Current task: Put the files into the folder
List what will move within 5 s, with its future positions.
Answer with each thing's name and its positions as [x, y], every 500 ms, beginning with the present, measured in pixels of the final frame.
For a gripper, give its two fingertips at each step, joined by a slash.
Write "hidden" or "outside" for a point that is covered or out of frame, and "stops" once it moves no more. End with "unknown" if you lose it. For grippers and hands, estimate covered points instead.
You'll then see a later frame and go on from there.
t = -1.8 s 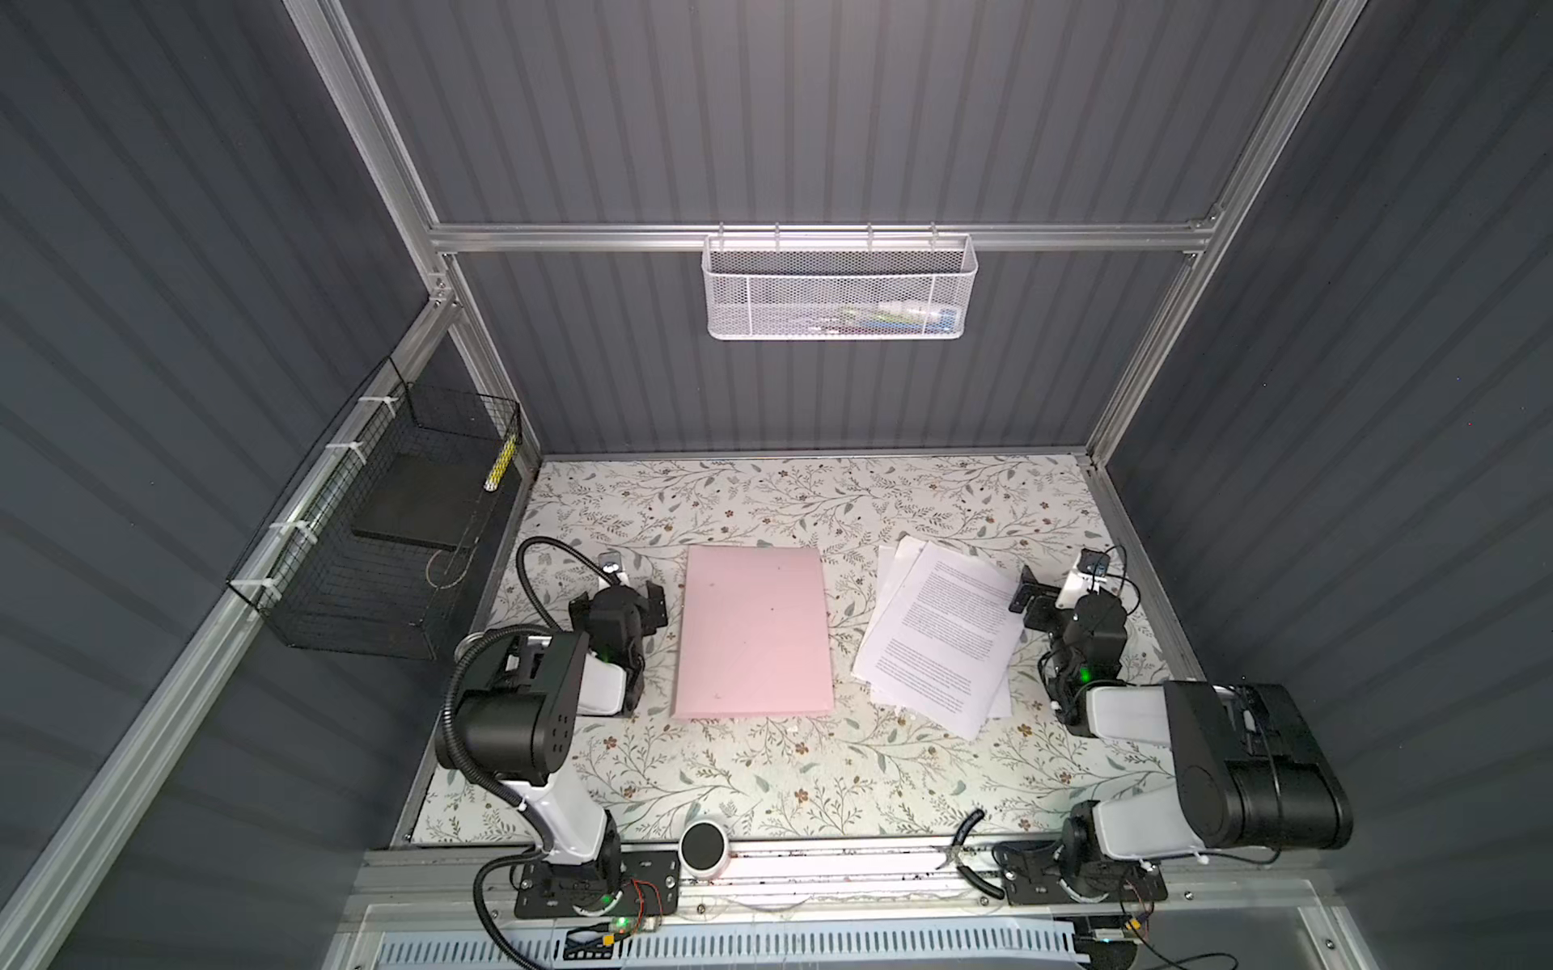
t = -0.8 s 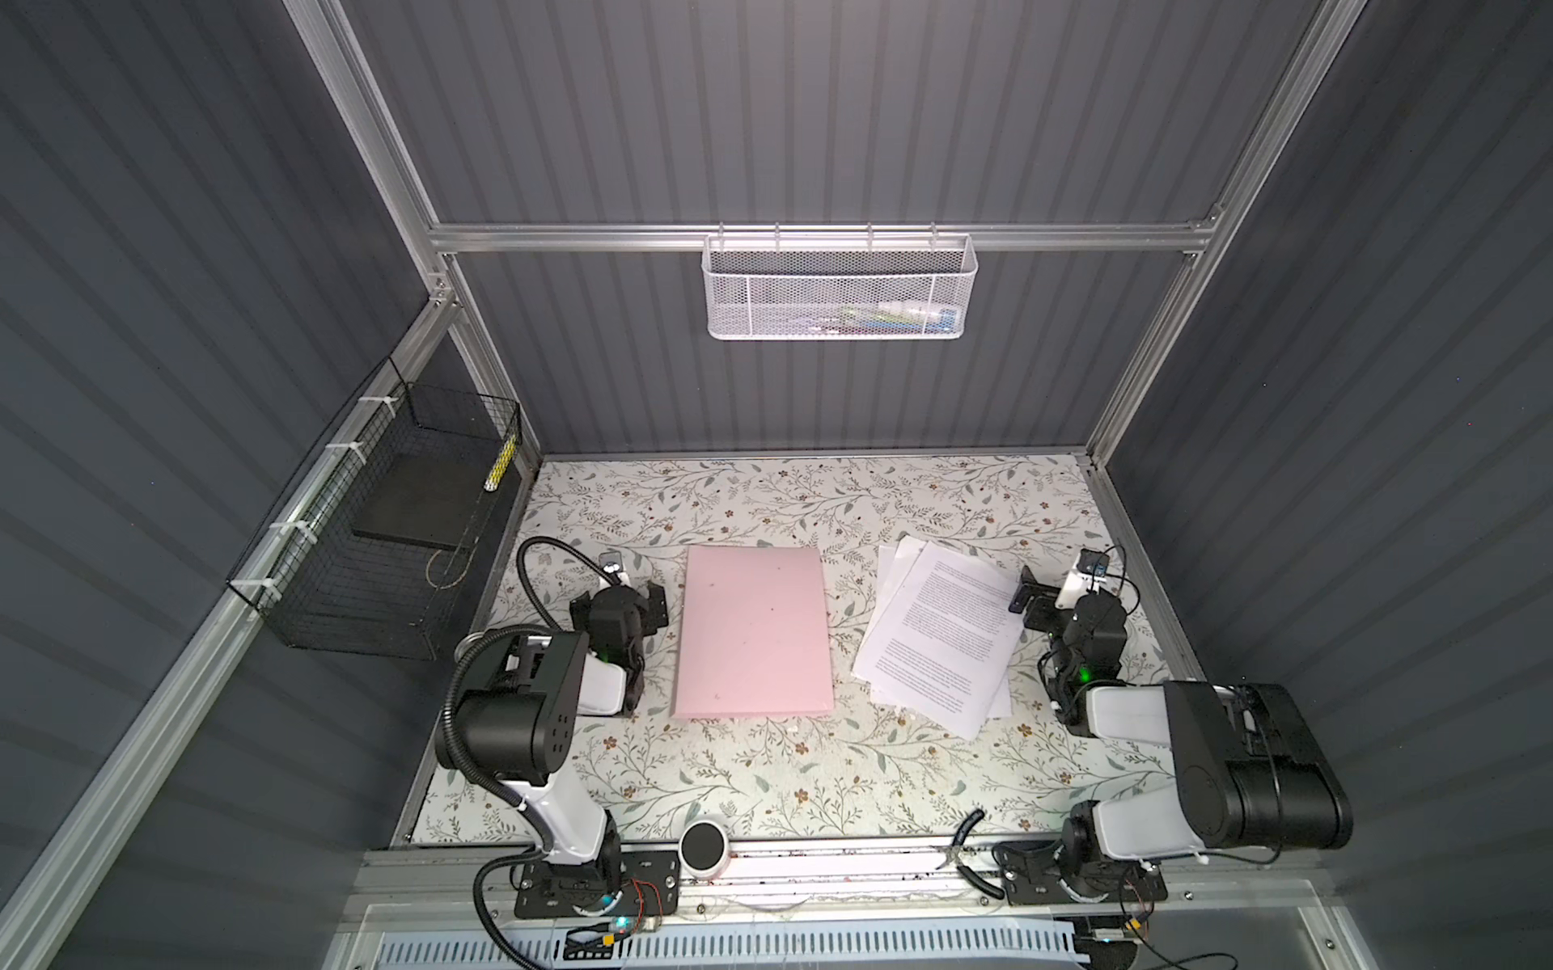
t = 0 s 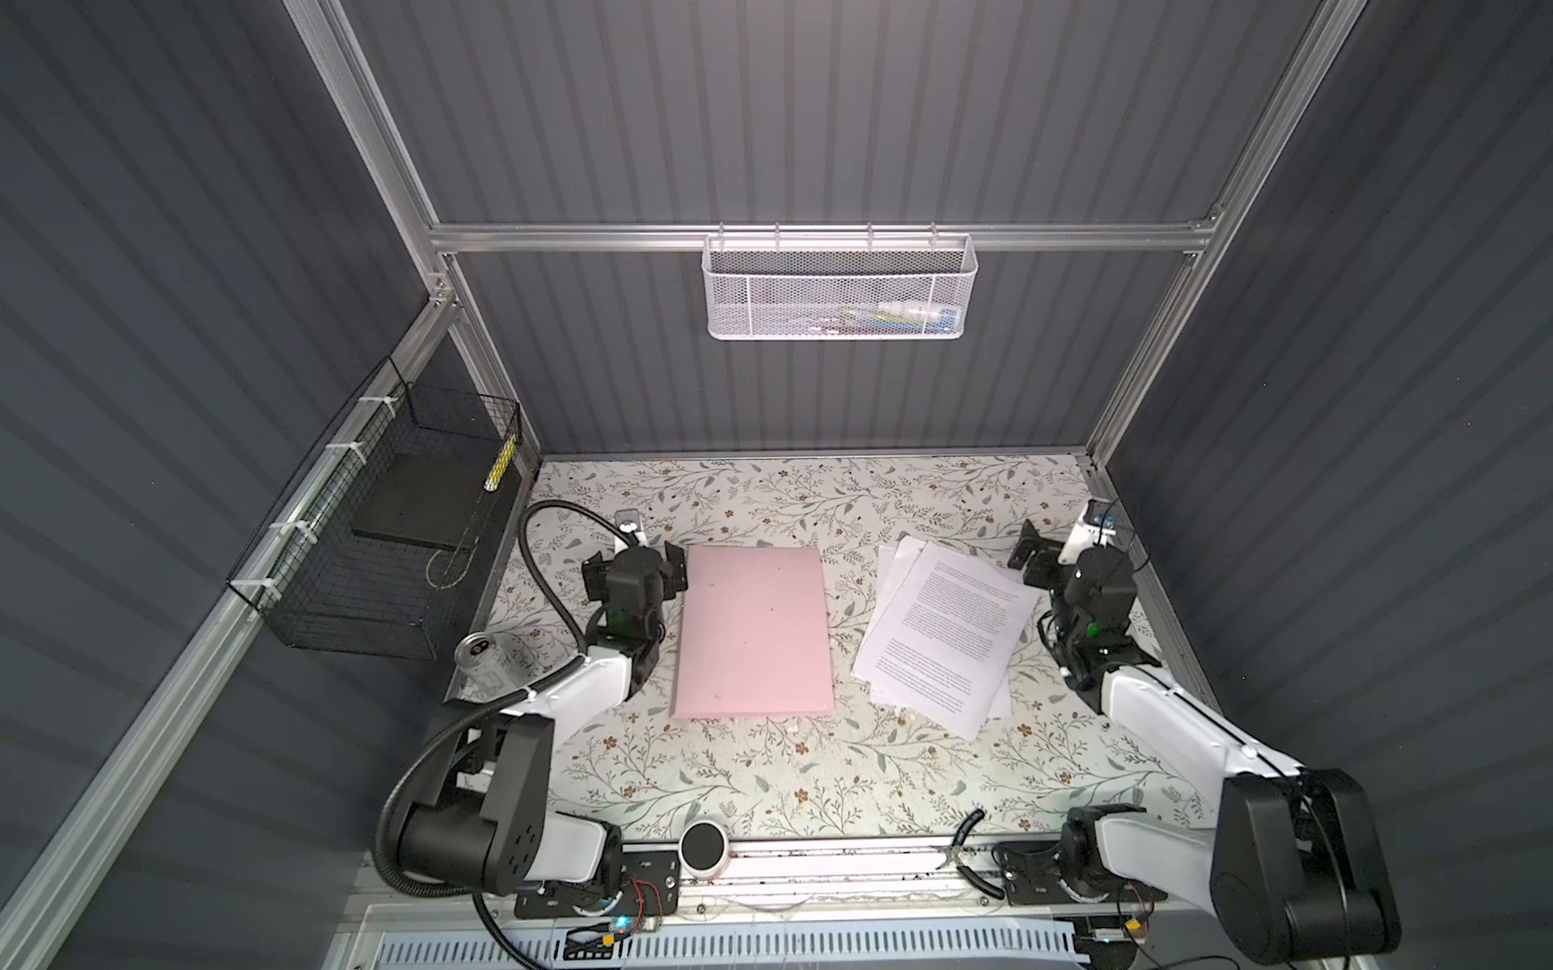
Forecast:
robot's left gripper: [602, 554]/[663, 545] [641, 627]/[691, 598] [663, 710]/[693, 667] [687, 727]/[713, 685] [711, 727]/[742, 690] [710, 713]/[736, 678] [706, 704]/[731, 671] [709, 693]/[728, 666] [714, 685]/[724, 670] [712, 676]/[715, 671] [711, 669]/[713, 667]
robot's right gripper: [1028, 524]/[1091, 538] [965, 549]/[1013, 568] [903, 575]/[939, 598] [893, 574]/[926, 598] [890, 575]/[924, 599] [890, 575]/[924, 599] [885, 577]/[918, 601] [881, 578]/[913, 602] [876, 588]/[906, 611] [869, 593]/[898, 615] [849, 612]/[880, 633]

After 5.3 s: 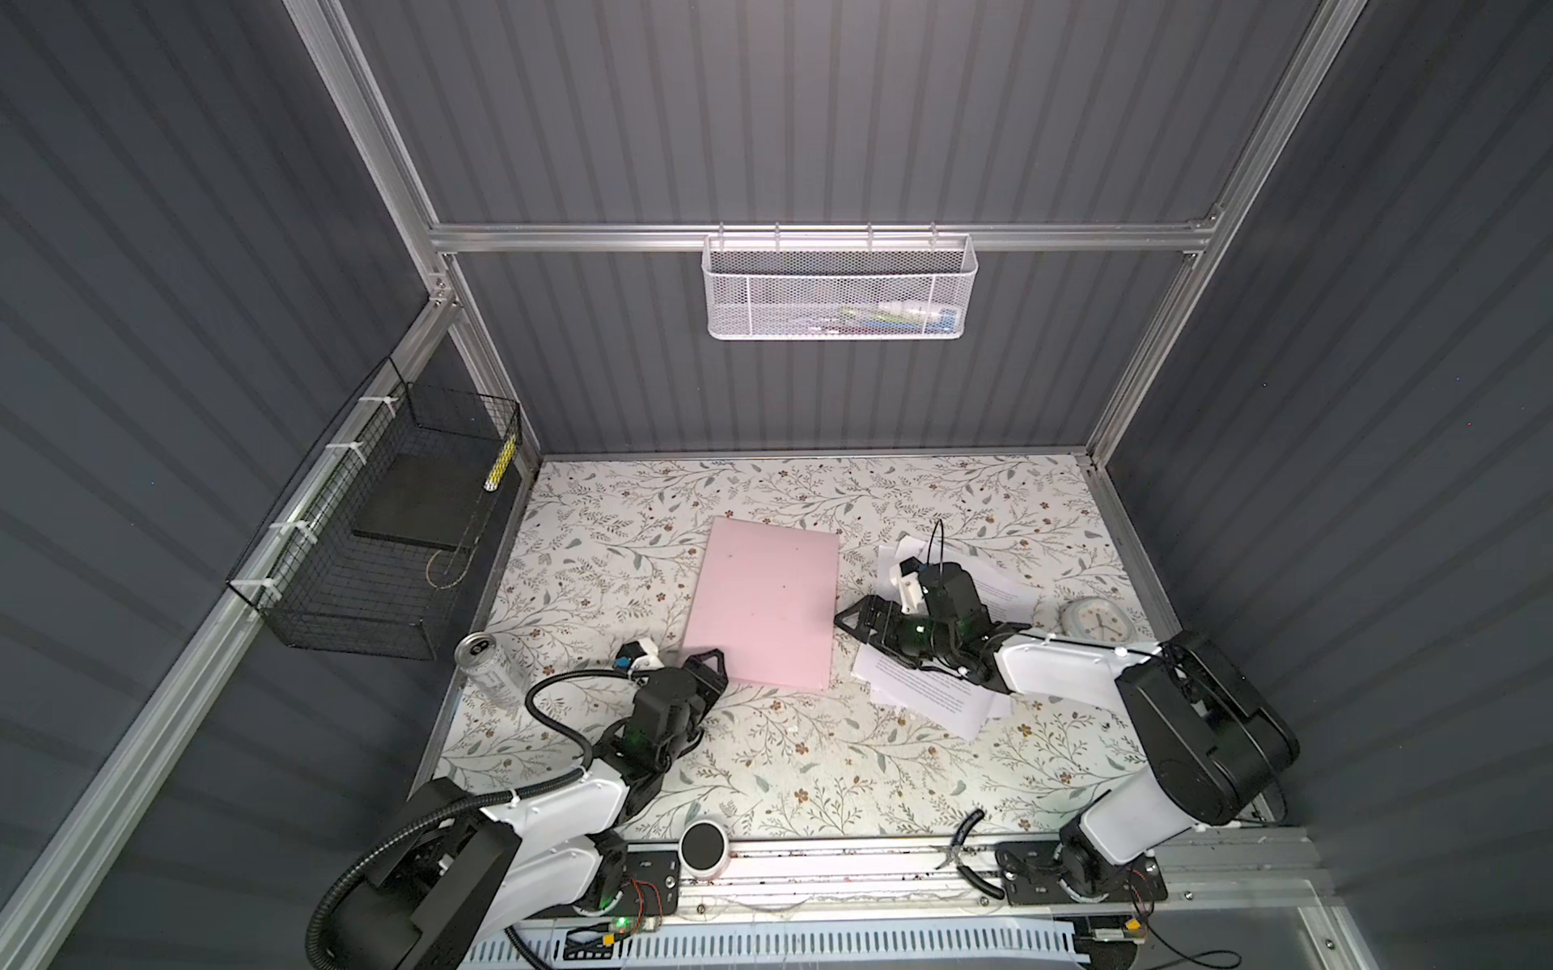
pink folder: [764, 604] [764, 604] [765, 597] [767, 595] [768, 592] [769, 589] [769, 587] [775, 578] [774, 574] [760, 582] [753, 590]
robot's left gripper: [705, 674]/[720, 653] [707, 681]/[722, 660] [724, 667]/[735, 650] [724, 664]/[734, 648] [718, 663]/[729, 647] [723, 657]/[732, 643] [722, 651]/[731, 636] [728, 625]/[734, 615] [729, 605]/[729, 605] [715, 599]/[715, 599] [714, 613]/[714, 612]
robot's right gripper: [836, 621]/[868, 640] [829, 616]/[860, 634] [828, 615]/[860, 633] [827, 620]/[859, 638] [827, 620]/[859, 637] [827, 619]/[859, 636] [825, 620]/[858, 637] [825, 620]/[858, 637] [826, 619]/[858, 635] [824, 613]/[851, 630] [801, 609]/[821, 625]

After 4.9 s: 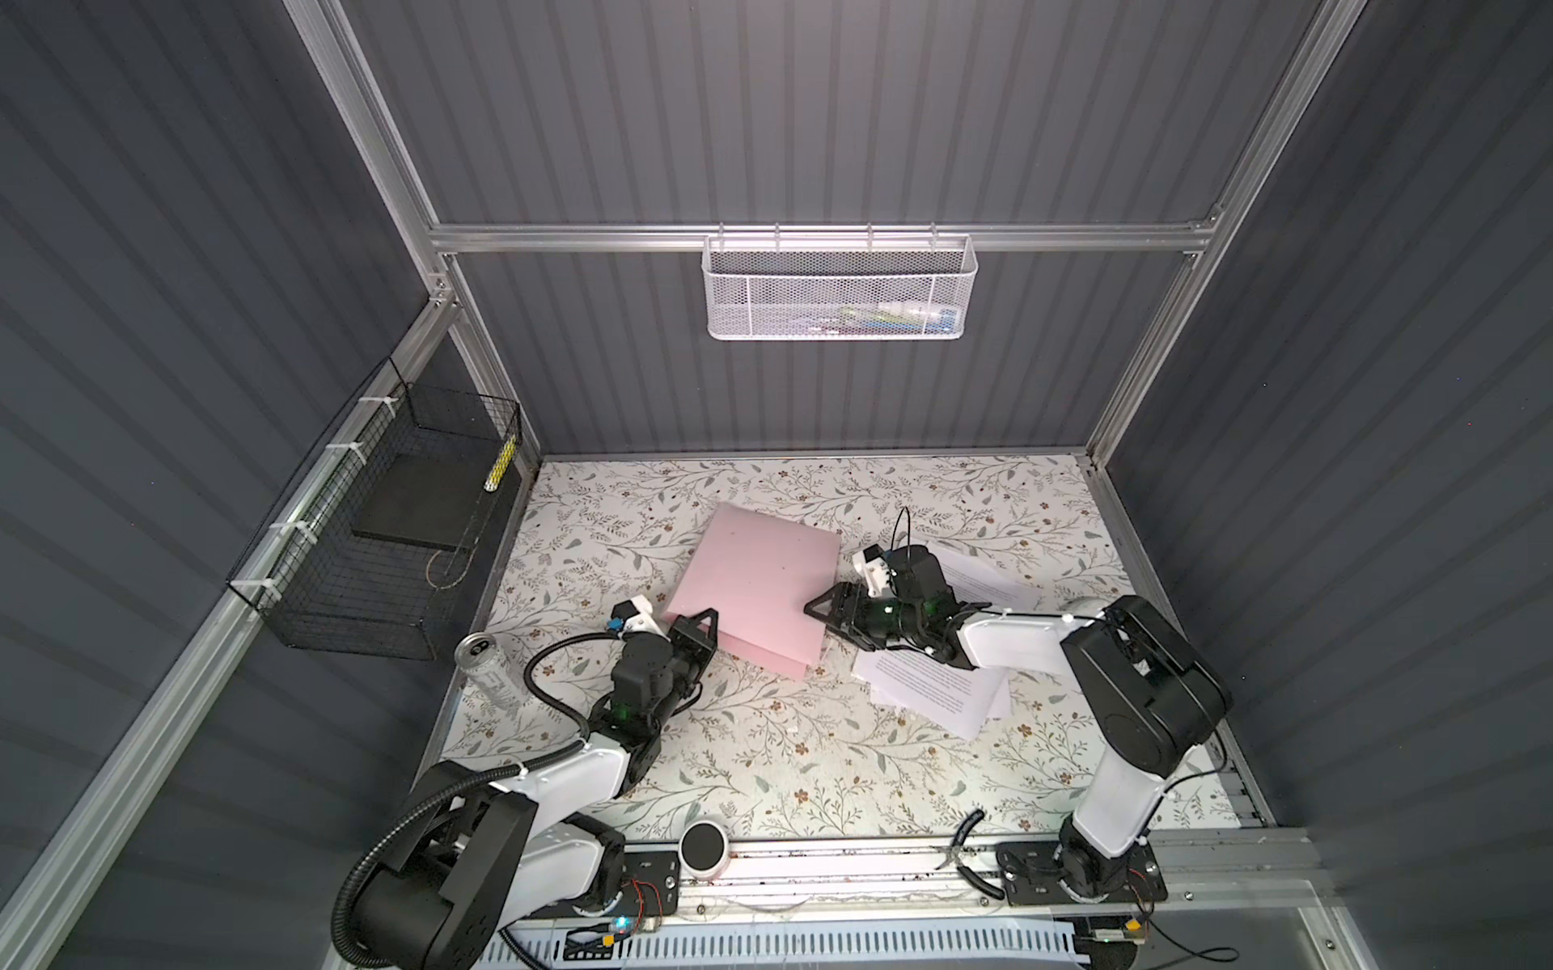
pink folder: [755, 589] [747, 592] [747, 589] [754, 595] [763, 597] [767, 597] [767, 587] [772, 589] [775, 598] [798, 604] [811, 615]
robot's left gripper: [715, 613]/[716, 612] [710, 617]/[710, 616] [710, 619]/[710, 618] [713, 623]/[713, 622] [720, 624]/[720, 624] [723, 625]/[724, 624] [678, 619]/[731, 597] [691, 643]/[750, 651] [726, 652]/[775, 670] [748, 642]/[750, 643] [748, 645]/[749, 645]
robot's right gripper: [805, 610]/[825, 625] [797, 610]/[816, 627] [797, 617]/[814, 633] [803, 614]/[822, 629] [813, 626]/[832, 641] [806, 625]/[816, 636] [802, 610]/[802, 611] [790, 588]/[791, 588] [780, 592]/[780, 592] [768, 583]/[775, 592] [803, 546]/[819, 570]

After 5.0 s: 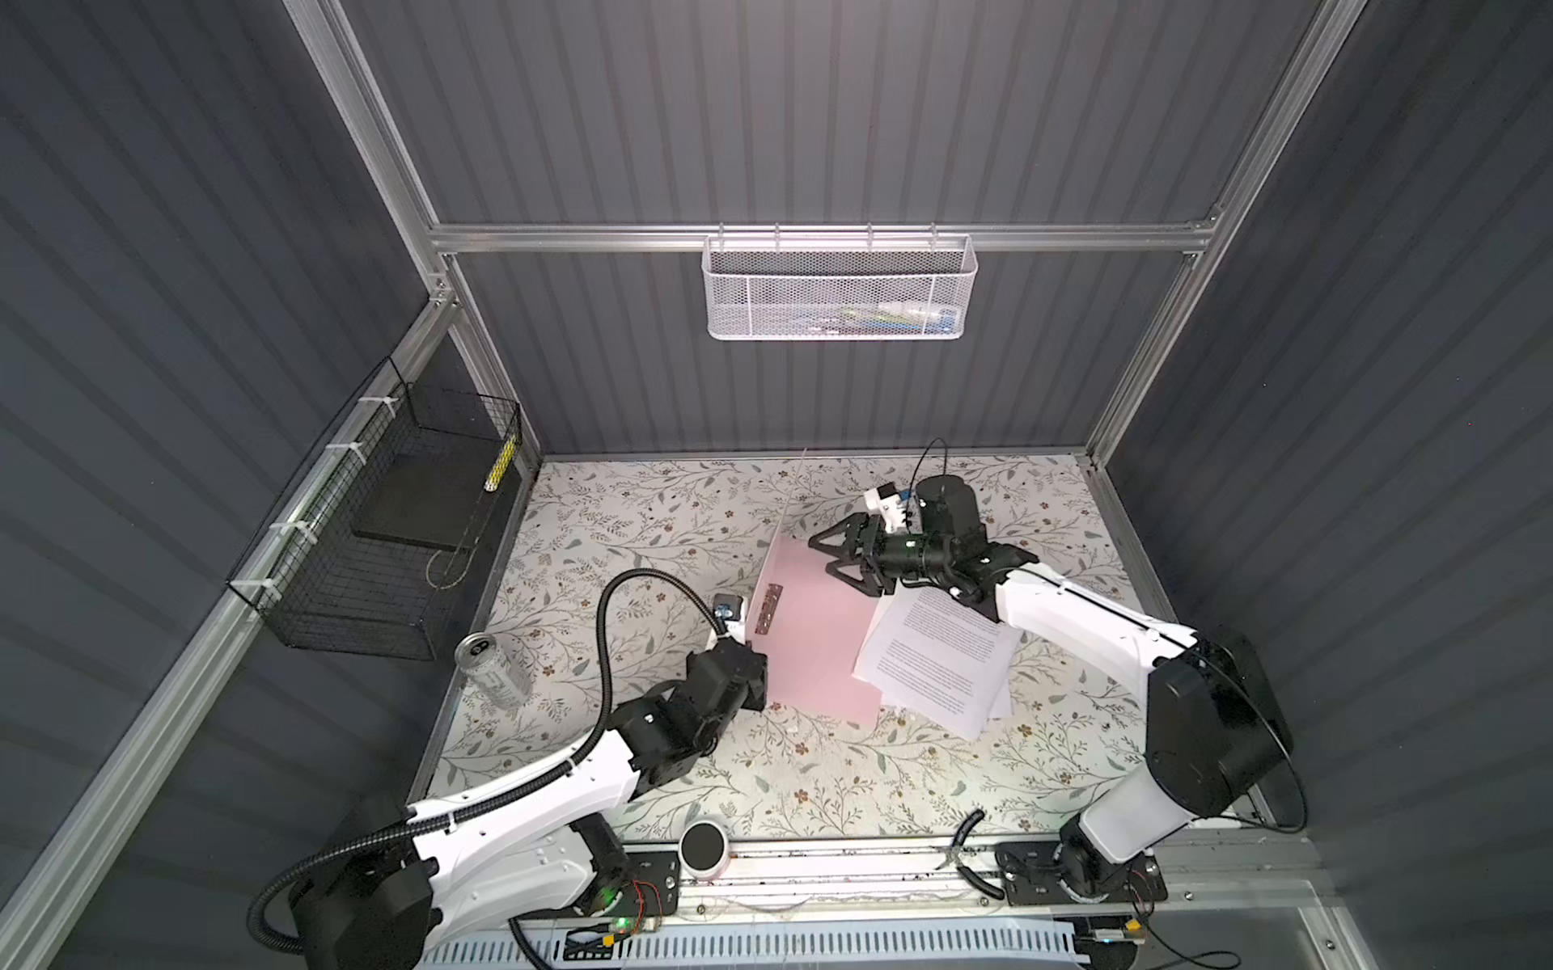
pink folder: [811, 616] [801, 609] [772, 604] [747, 604] [734, 603] [737, 602] [738, 601] [735, 606] stops
robot's left gripper: [747, 645]/[749, 646] [742, 648]/[744, 648] [712, 651]/[718, 650] [620, 693]/[654, 664] [599, 696]/[632, 662] [567, 661]/[605, 630] [700, 604]/[746, 593] [690, 604]/[725, 589] [666, 644]/[697, 622] [671, 643]/[702, 621] [680, 584]/[715, 566]
robot's right gripper: [809, 544]/[824, 568] [816, 593]/[828, 610] [811, 632]/[819, 641] [811, 637]/[818, 645] [772, 584]/[782, 590] [685, 595]/[696, 597] [709, 642]/[719, 645] [778, 612]/[787, 617] [797, 629]/[805, 634] [799, 635]/[807, 640] [866, 587]/[879, 596]

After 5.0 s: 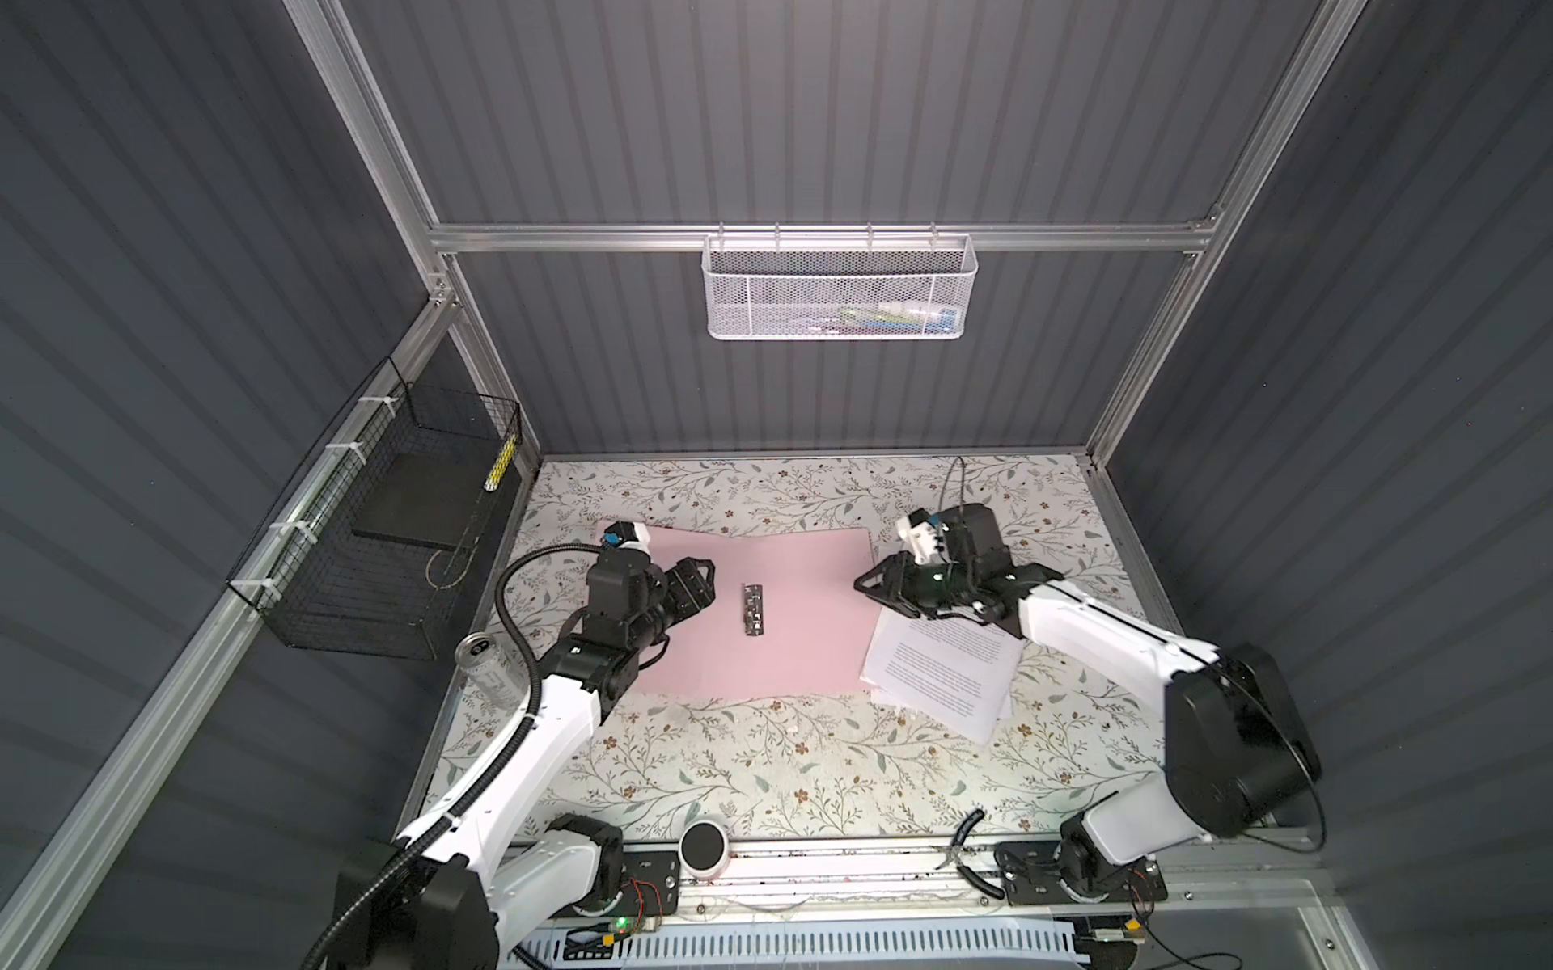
printed white paper sheet: [954, 640] [956, 640] [956, 640] [956, 640] [954, 638] [954, 640] [948, 633] [938, 621] [881, 597] [793, 566] [762, 621]
robot's left gripper: [678, 585]/[713, 566] [714, 591]/[761, 575] [721, 595]/[767, 581] [718, 601]/[763, 586] [715, 602]/[760, 587] [716, 605]/[761, 590] [713, 611]/[759, 596] [711, 610]/[757, 594] [684, 608]/[726, 586] [649, 611]/[691, 585] [652, 616]/[693, 590]
robot's right gripper: [855, 585]/[866, 593] [1006, 633]/[1026, 652] [1005, 659]/[1022, 677] [1001, 657]/[1013, 671] [1005, 658]/[1012, 666] [1008, 666]/[1012, 670] [1006, 669]/[1010, 674] [1000, 641]/[1001, 641] [909, 550]/[910, 551] [818, 535]/[818, 535] [817, 608]/[818, 609]

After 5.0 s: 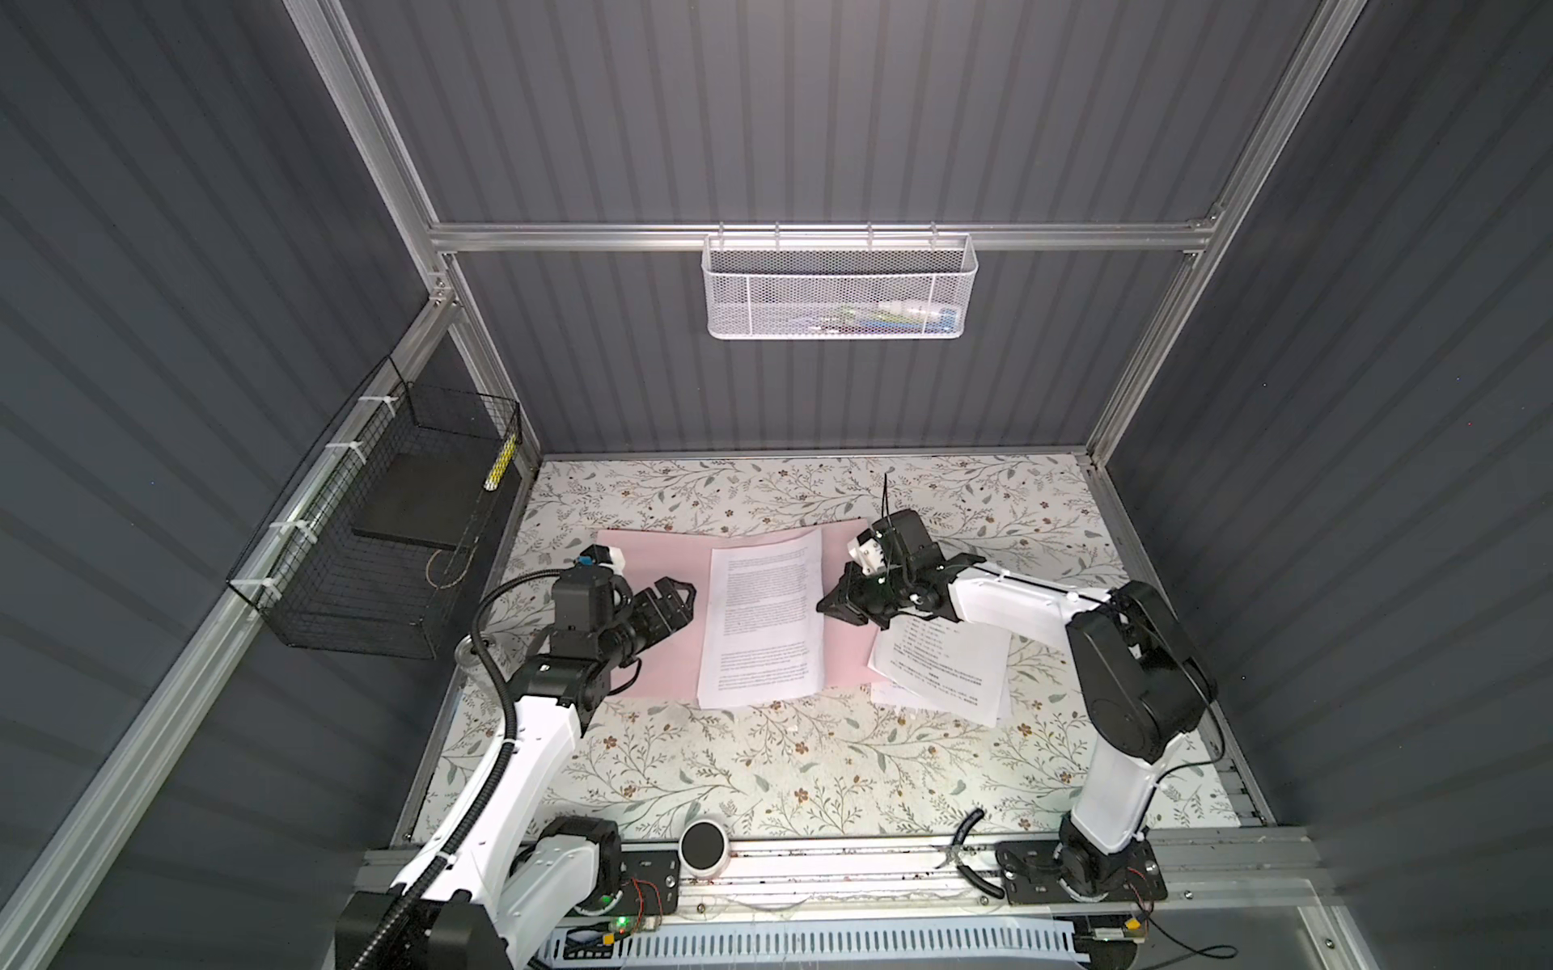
printed white paper sheet: [762, 621] [767, 626] [769, 628] [755, 622] [750, 582] [740, 576] [716, 575] [696, 575] [667, 592] [663, 587] [670, 570]
robot's right gripper: [817, 608]/[818, 609] [820, 621]/[831, 628] [814, 626]/[825, 633] [805, 625]/[806, 625] [786, 570]/[786, 570] [768, 573]/[769, 572] [749, 569]/[749, 569] [730, 572]/[730, 572] [704, 591]/[705, 591] [699, 588]/[700, 588] [705, 569]/[705, 569]

